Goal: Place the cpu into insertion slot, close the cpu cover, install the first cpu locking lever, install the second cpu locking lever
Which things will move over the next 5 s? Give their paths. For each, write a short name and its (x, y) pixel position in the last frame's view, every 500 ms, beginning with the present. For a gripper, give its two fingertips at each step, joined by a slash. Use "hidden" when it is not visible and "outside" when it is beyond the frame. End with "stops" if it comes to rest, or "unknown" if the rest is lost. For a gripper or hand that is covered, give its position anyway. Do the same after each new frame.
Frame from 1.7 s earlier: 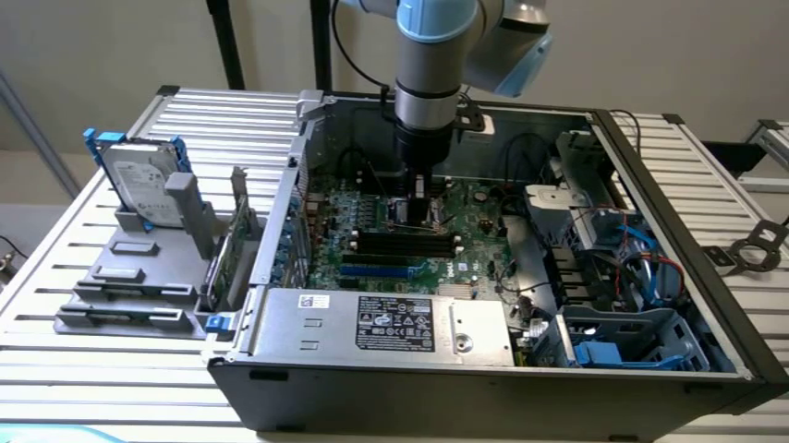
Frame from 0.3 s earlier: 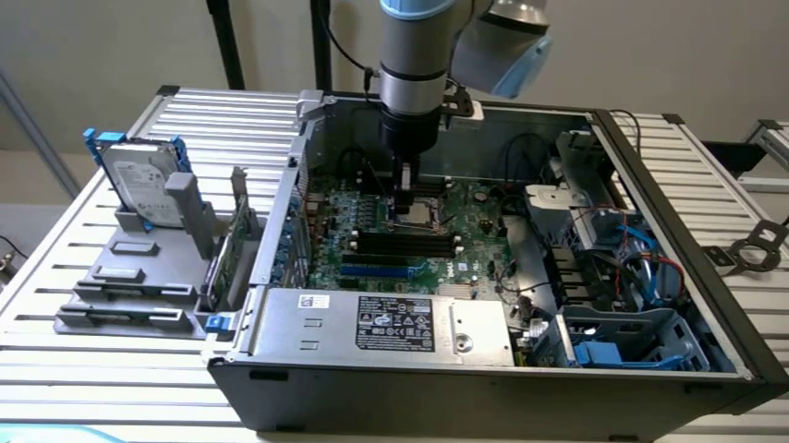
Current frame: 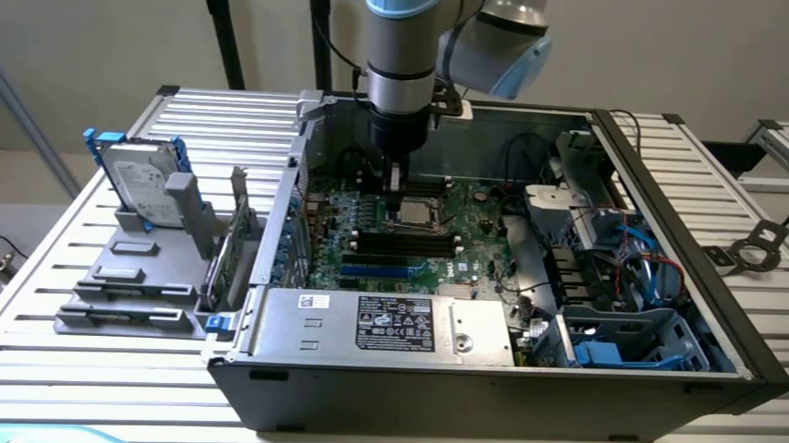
gripper: (394, 215)/(394, 207) (389, 211)/(389, 210) (389, 210)/(389, 210) (389, 210)/(389, 210) (389, 210)/(389, 210) (395, 209)/(395, 209) (409, 203)/(409, 203) (425, 194)/(425, 193) (440, 187)/(440, 187) (456, 186)/(456, 186) (471, 185)/(471, 185)

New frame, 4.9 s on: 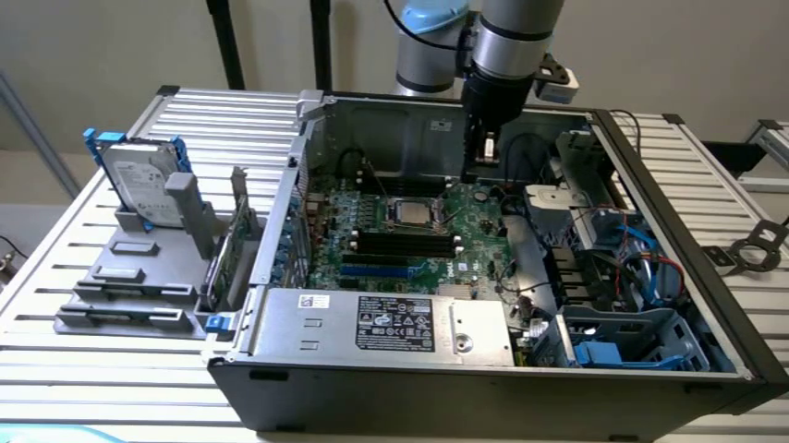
first metal CPU locking lever: (450, 218) (450, 218) (450, 217) (449, 216) (448, 215) (448, 213) (444, 209) (441, 204) stops
gripper: (468, 185)/(468, 185) (483, 185)/(483, 185) (487, 190)/(486, 190) (484, 195)/(483, 194) (477, 199)/(477, 198) (472, 199)/(472, 199) (470, 201)/(469, 201) (467, 203)/(466, 203) (461, 202)/(461, 202) (457, 202)/(456, 201) (451, 201)/(451, 200)

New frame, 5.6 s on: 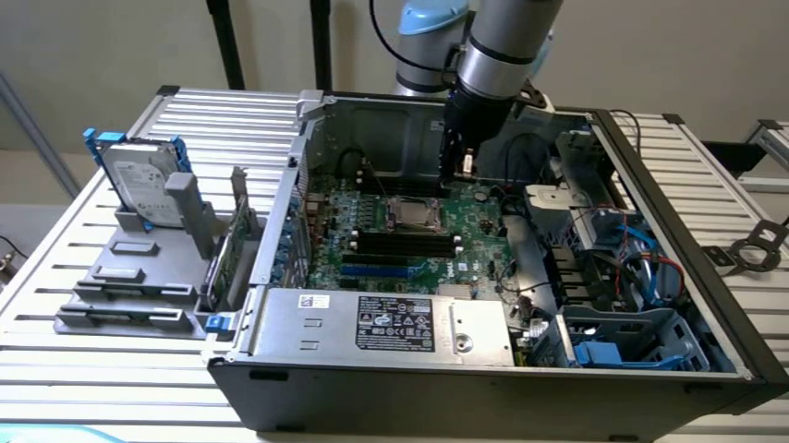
first metal CPU locking lever: (432, 203) (427, 204) (423, 205) (421, 206) (421, 207) (420, 207) (419, 208) stops
gripper: (442, 199)/(442, 199) (428, 199)/(428, 199) (416, 200)/(416, 200) (409, 200)/(409, 200) (409, 200)/(409, 200) (408, 200)/(408, 199) (402, 198)/(402, 198) (400, 199)/(400, 198) (398, 200)/(398, 200) stops

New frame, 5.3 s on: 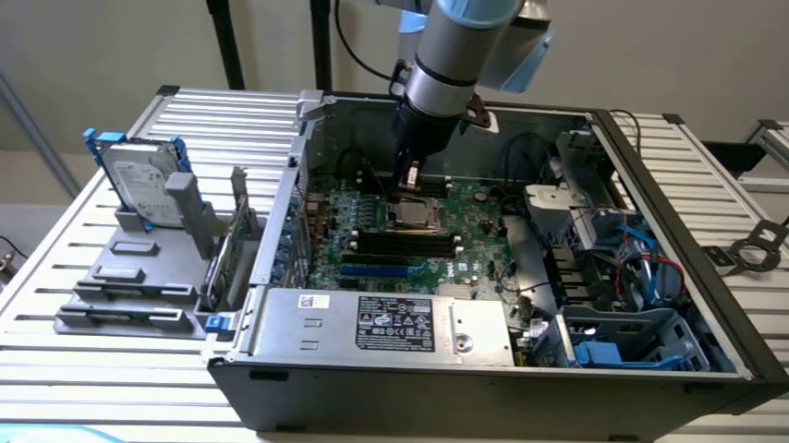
gripper: (395, 206)/(395, 205) (393, 208)/(393, 208) (392, 211)/(392, 211) (391, 212)/(391, 212) (390, 214)/(391, 214) (390, 215)/(390, 214) (390, 215)/(390, 214) (390, 214)/(390, 214) (389, 210)/(390, 210) (385, 210)/(385, 210) (376, 209)/(376, 209)

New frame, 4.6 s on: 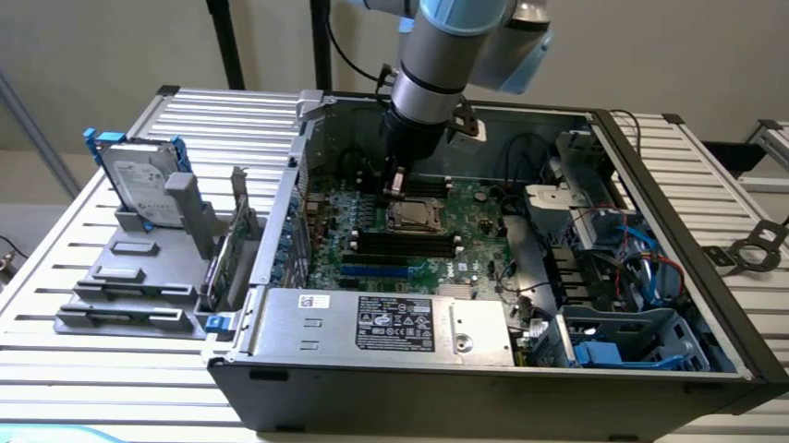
gripper: (383, 210)/(383, 210) (375, 209)/(375, 209) (374, 208)/(374, 208) (374, 208)/(374, 208) (374, 208)/(374, 208) (369, 207)/(369, 207) (365, 202)/(365, 201) (364, 196)/(364, 195) (365, 192)/(365, 192) stops

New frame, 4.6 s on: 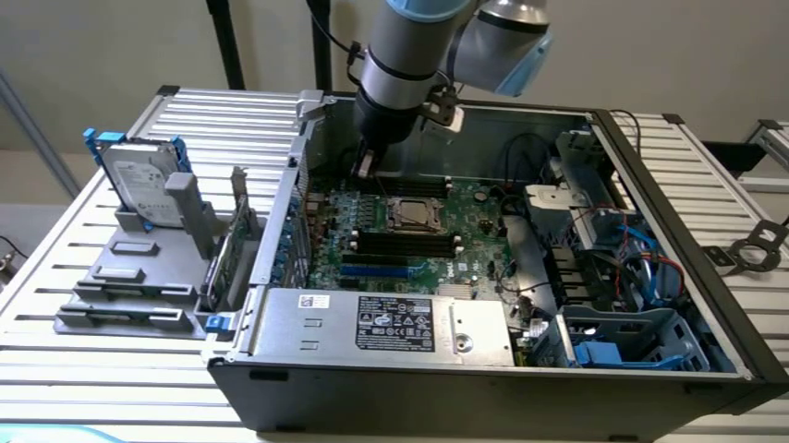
second metal CPU locking lever: (377, 180) (377, 180) (377, 180) (377, 180) (377, 180) (377, 180) (377, 180) (377, 180) (384, 181) (390, 183) (397, 184)
gripper: (365, 188)/(365, 187) (365, 185)/(365, 185) (360, 184)/(360, 184) (357, 182)/(357, 182) (358, 179)/(358, 179) (360, 176)/(360, 175) (362, 173)/(362, 173) (365, 173)/(365, 172) (374, 172)/(374, 171) (388, 171)/(389, 170) (399, 172)/(399, 172)

